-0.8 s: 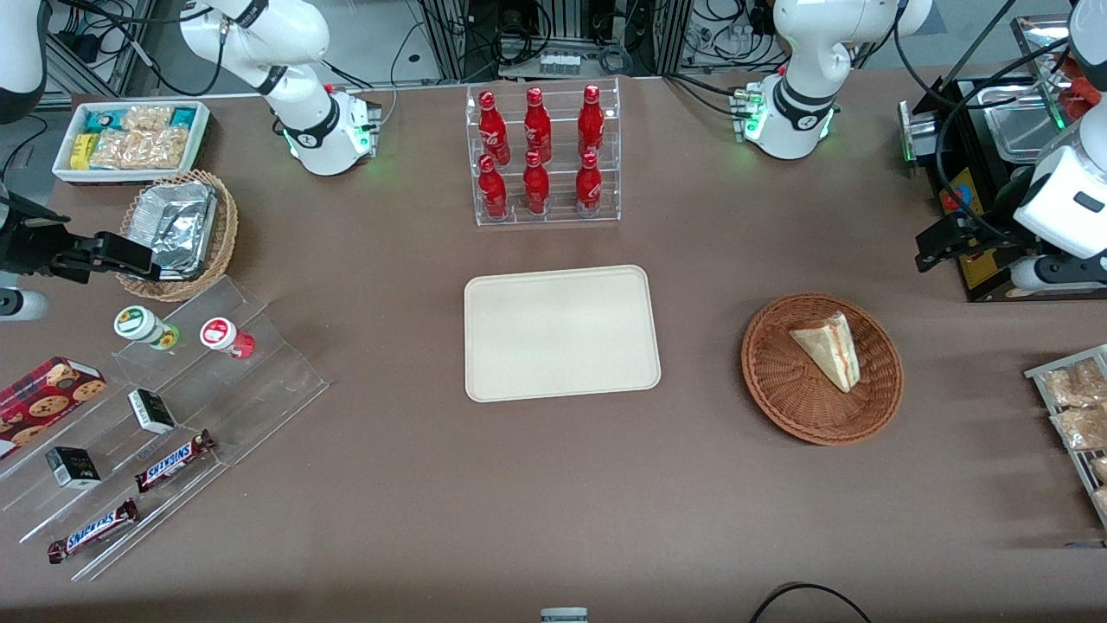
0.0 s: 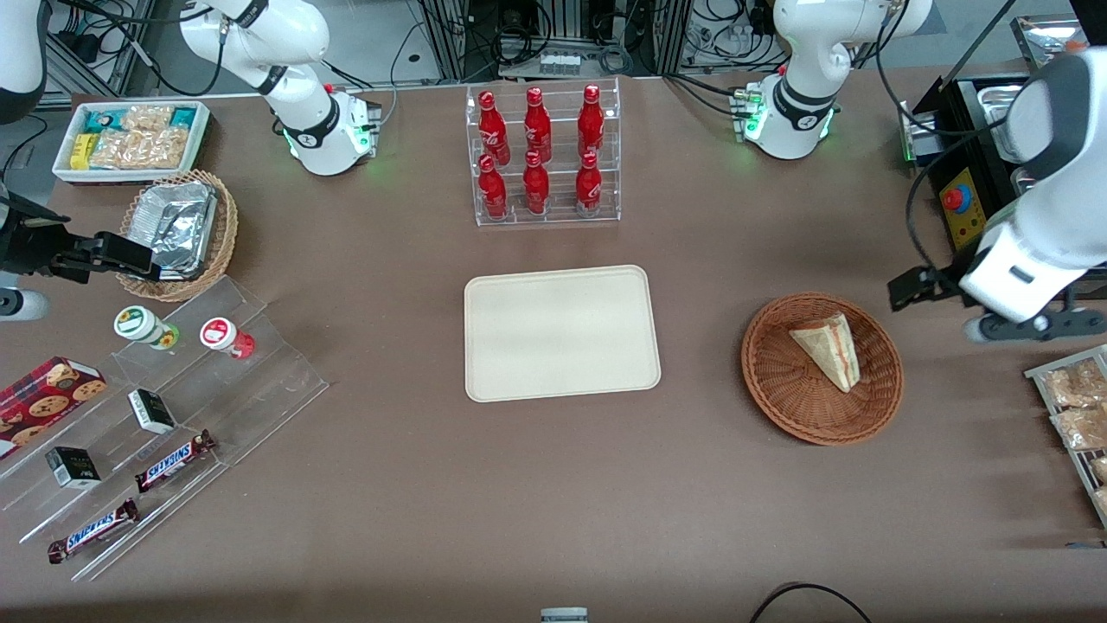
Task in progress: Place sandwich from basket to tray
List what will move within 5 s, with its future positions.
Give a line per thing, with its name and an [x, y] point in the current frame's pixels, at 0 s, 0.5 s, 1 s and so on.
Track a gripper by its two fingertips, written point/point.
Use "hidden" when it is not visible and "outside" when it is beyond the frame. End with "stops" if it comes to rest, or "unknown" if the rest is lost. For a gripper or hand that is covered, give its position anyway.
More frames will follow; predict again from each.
triangular sandwich: [830, 350] [831, 352] [831, 354] [832, 356] [832, 356] [837, 353] [821, 340] [718, 337] [614, 334] [566, 331] [559, 329]
gripper: [896, 305]/[961, 300] [852, 338]/[904, 326] [831, 340]/[874, 322] [817, 344]/[858, 326] [812, 345]/[844, 331] [828, 343]/[842, 337] [823, 318]/[834, 314] [697, 305]/[708, 303] [605, 307]/[615, 306] [559, 311]/[568, 311] [555, 312]/[567, 313]

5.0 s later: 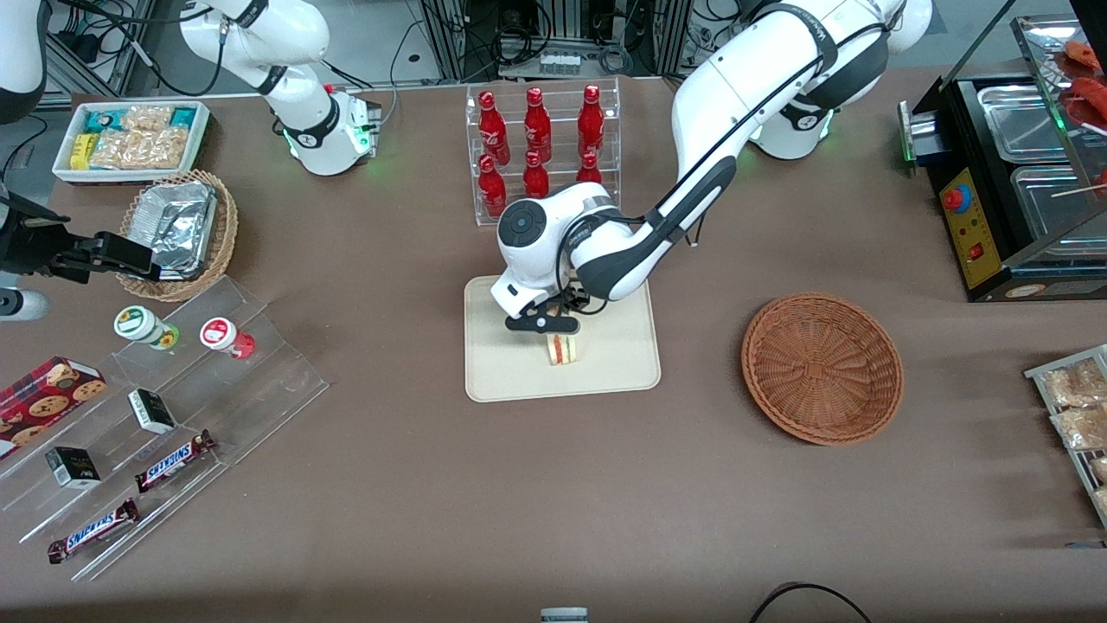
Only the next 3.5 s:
gripper: [555, 312]/[566, 313] [542, 316]/[586, 315] [590, 313]/[644, 298] [726, 282]/[790, 266] [805, 269]/[874, 258] [894, 254]/[964, 251] [923, 249]/[993, 252] [927, 254]/[1000, 254]

